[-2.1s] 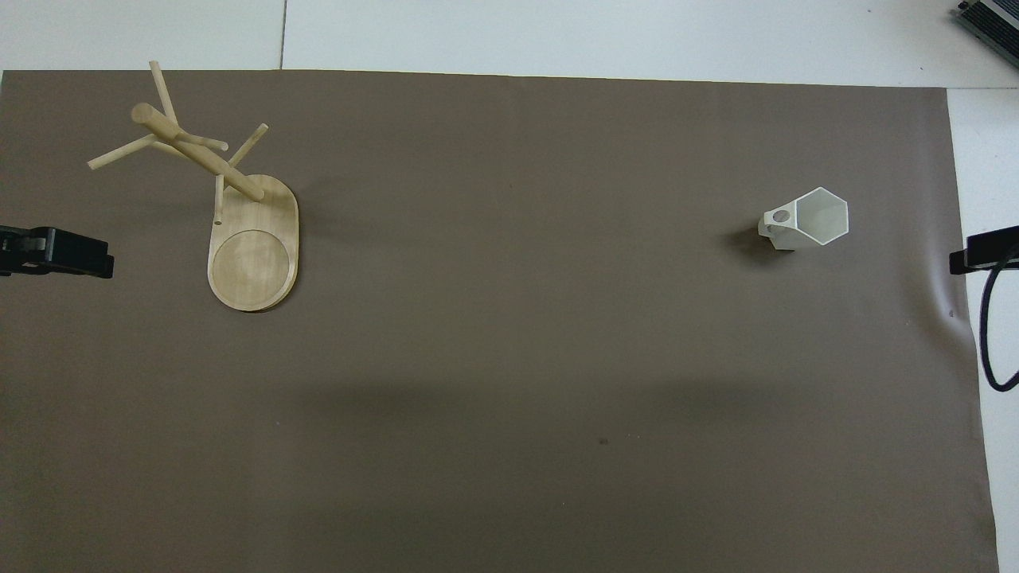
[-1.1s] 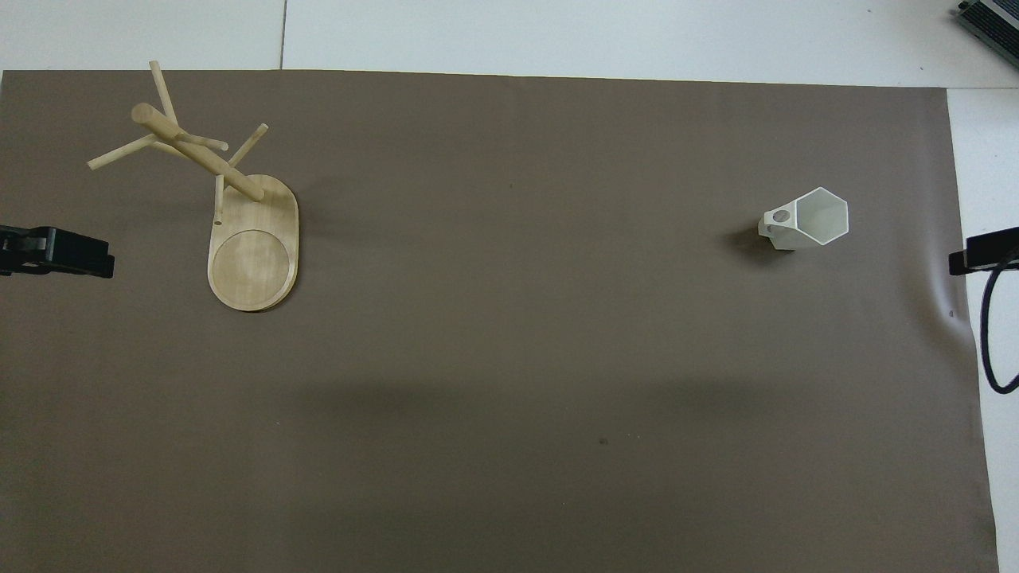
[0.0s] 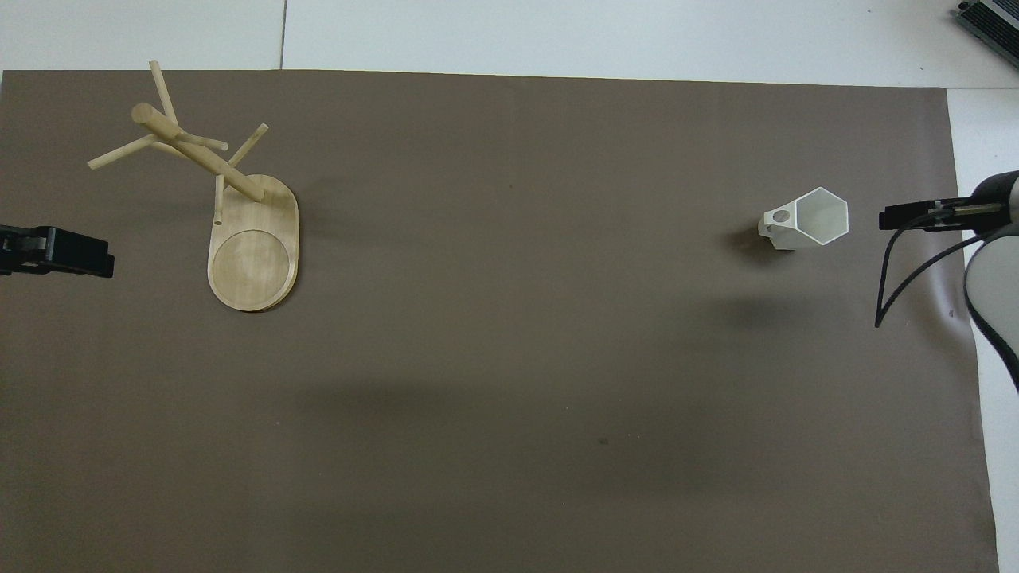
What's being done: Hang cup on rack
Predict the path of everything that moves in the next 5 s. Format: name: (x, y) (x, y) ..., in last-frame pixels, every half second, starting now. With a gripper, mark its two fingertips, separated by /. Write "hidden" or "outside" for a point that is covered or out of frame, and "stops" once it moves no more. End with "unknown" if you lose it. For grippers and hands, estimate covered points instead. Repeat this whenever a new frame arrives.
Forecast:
white hexagonal cup: (806, 218) (806, 218) (806, 218) (806, 218) (806, 218) (805, 218) (804, 217) (791, 208) (724, 191) (619, 189) (506, 201)
robot's right gripper: (954, 218)/(884, 220) (899, 211)/(837, 214) (885, 215)/(826, 217) (866, 218)/(816, 218) (857, 216)/(817, 216) (844, 213)/(822, 213) (834, 211)/(831, 211) (822, 204)/(820, 203) (756, 185)/(754, 185) (646, 184)/(645, 184) (532, 197)/(530, 196)

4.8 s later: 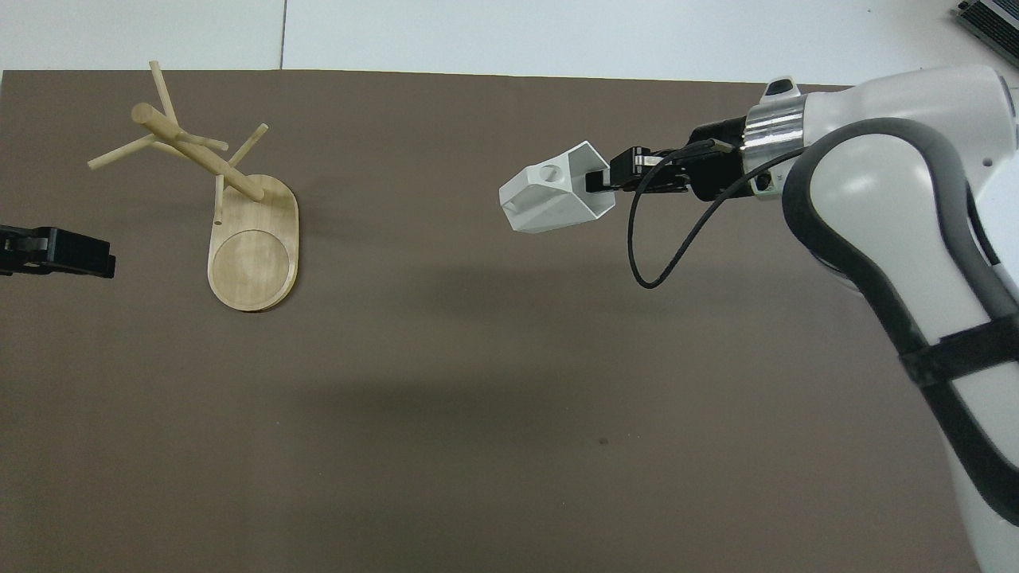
white hexagonal cup: (557, 189) (446, 215) (403, 216) (368, 220) (357, 229) (348, 237) (340, 244) stops
robot's left gripper: (108, 264)/(14, 262) (127, 259)/(36, 262) (144, 256)/(59, 241) (176, 265)/(118, 212) (194, 283)/(164, 206) (236, 297)/(223, 216) (285, 296)/(276, 216) (318, 302)/(306, 222) (323, 304)/(310, 225) (322, 291)/(311, 233) (322, 291)/(310, 232)
robot's right gripper: (590, 184)/(589, 184) (481, 207)/(479, 207) (438, 204)/(436, 203) (413, 215)/(411, 215) (396, 228)/(394, 228) (395, 229)/(393, 229) (387, 236)/(385, 235) (382, 239)/(379, 239) stops

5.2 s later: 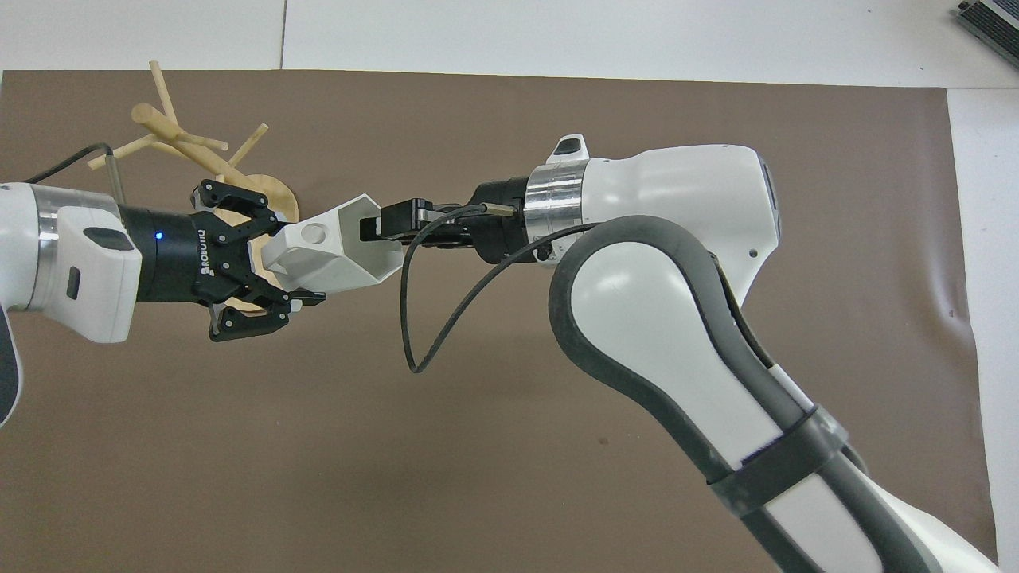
white hexagonal cup: (333, 247) (306, 231) (282, 210) (286, 181) (287, 170) (283, 169) (266, 169) (256, 172) (252, 169) (243, 168) (230, 166)
robot's left gripper: (320, 290)/(309, 232) (299, 280)/(285, 223) (278, 259)/(251, 212) (294, 232)/(256, 196) (303, 213)/(263, 186) (307, 207)/(265, 191) (295, 203)/(253, 192) (282, 200)/(241, 196) (283, 196)/(242, 196) (278, 192)/(239, 195) (265, 192)/(227, 199)
robot's right gripper: (391, 235)/(366, 230) (430, 219)/(374, 209) (540, 167)/(486, 164) (671, 147)/(613, 157) (803, 170)/(738, 182) (883, 203)/(813, 210) (934, 228)/(859, 232) (969, 252)/(890, 254) (965, 267)/(886, 264) (956, 281)/(878, 278) (952, 271)/(874, 268)

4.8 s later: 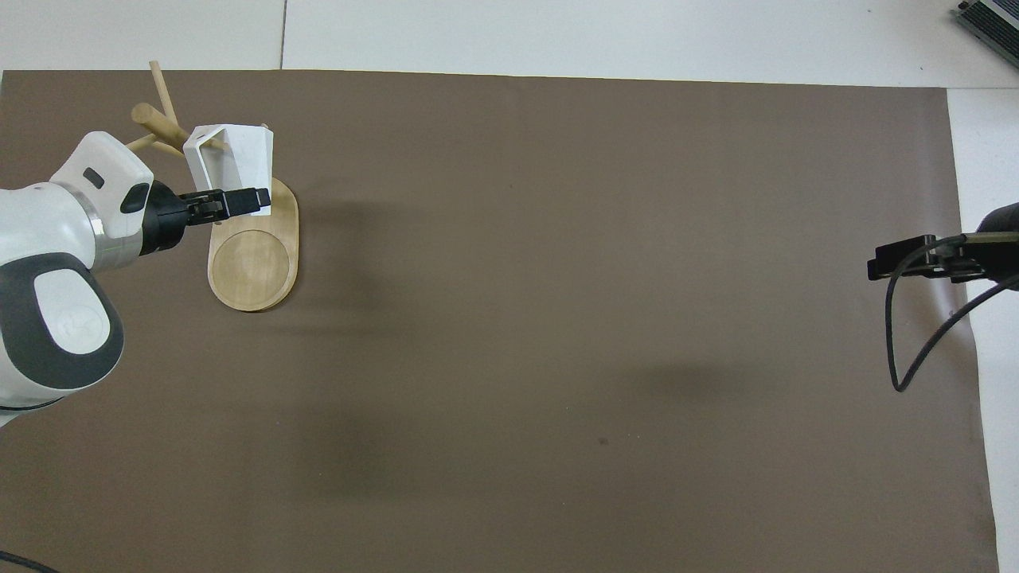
robot's left gripper: (266, 192)/(228, 198) (263, 189)/(226, 198) (255, 183)/(218, 194) (257, 181)/(215, 194) (236, 171)/(183, 183) (168, 203)/(96, 199) (128, 246)/(43, 236) (120, 265)/(33, 254) (109, 264)/(19, 253) (101, 254)/(8, 244) (99, 248)/(4, 245)
robot's right gripper: (951, 273)/(874, 270) (953, 269)/(875, 266) (962, 268)/(883, 265) (965, 268)/(887, 265) (982, 269)/(901, 267) stops

